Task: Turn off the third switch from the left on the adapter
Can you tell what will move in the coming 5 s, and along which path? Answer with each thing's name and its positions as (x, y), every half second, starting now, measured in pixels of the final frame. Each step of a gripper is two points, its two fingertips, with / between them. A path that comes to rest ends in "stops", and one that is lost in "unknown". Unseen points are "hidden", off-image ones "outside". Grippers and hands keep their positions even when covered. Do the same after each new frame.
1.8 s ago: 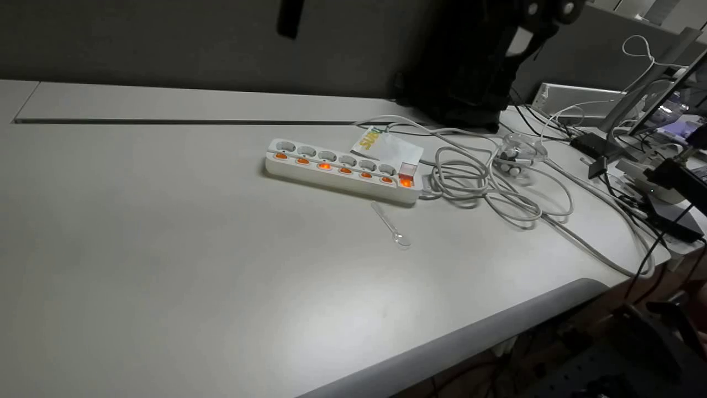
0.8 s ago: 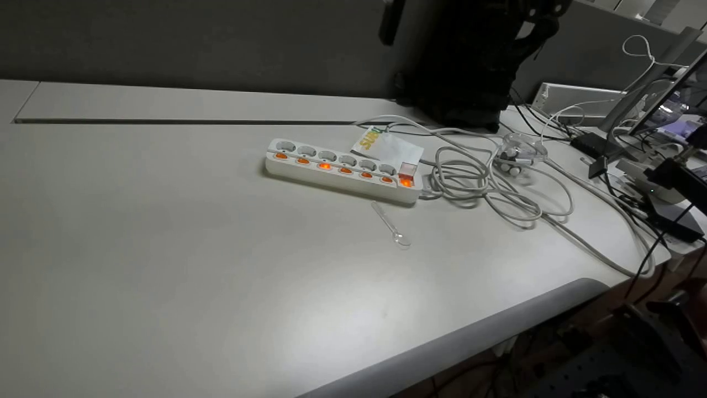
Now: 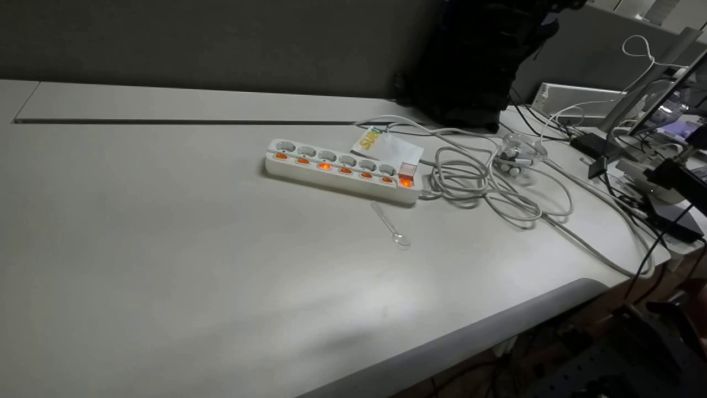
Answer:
gripper: (517, 37)/(445, 20) (471, 36)/(427, 21) (368, 77)/(354, 70) (344, 93)/(343, 93) (332, 113)/(331, 113) (327, 139)/(326, 139) (337, 148)/(337, 148) (337, 150)/(336, 150) (337, 162)/(337, 162) (334, 163)/(334, 162) (322, 163)/(322, 163)

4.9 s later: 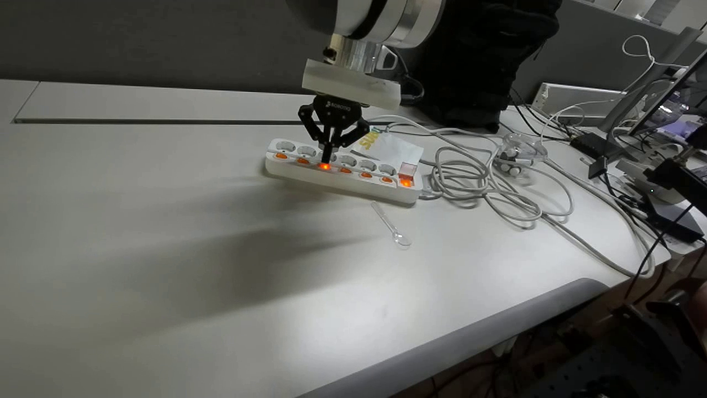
gripper: (325, 162)/(325, 162) (320, 165)/(320, 165) (322, 166)/(322, 166) (324, 167)/(324, 166) (324, 166)/(324, 166) (324, 164)/(324, 164) (324, 164)/(324, 164) (324, 166)/(324, 165) (322, 166)/(322, 166) (316, 168)/(315, 167) (316, 173)/(315, 172)

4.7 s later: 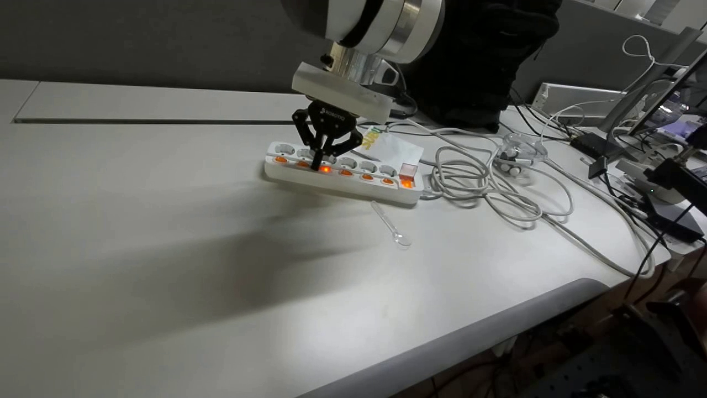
gripper: (316, 169)/(315, 169) (316, 175)/(315, 174) (314, 171)/(314, 170) (325, 165)/(325, 165) (338, 164)/(338, 164) (333, 167)/(333, 167) (332, 168)/(331, 168) (328, 169)/(328, 169) (323, 169)/(323, 169) stops

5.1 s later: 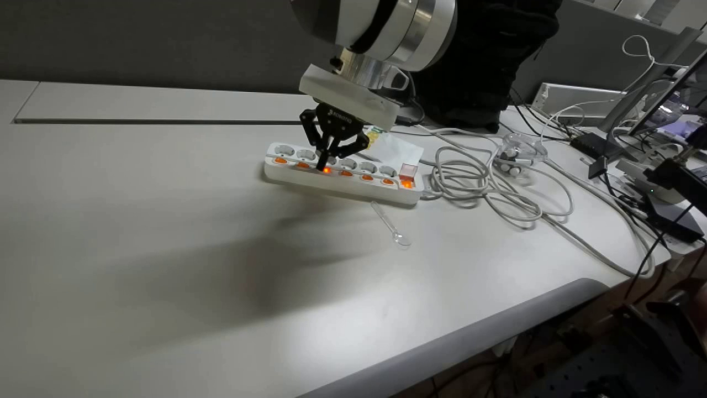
gripper: (321, 169)/(321, 169) (320, 170)/(320, 170) (318, 172)/(318, 172) (321, 174)/(321, 174) (326, 172)/(325, 172) (327, 168)/(327, 168) (329, 168)/(328, 168) (335, 171)/(335, 171) (330, 167)/(329, 166) (320, 167)/(319, 166) (313, 160)/(313, 160)

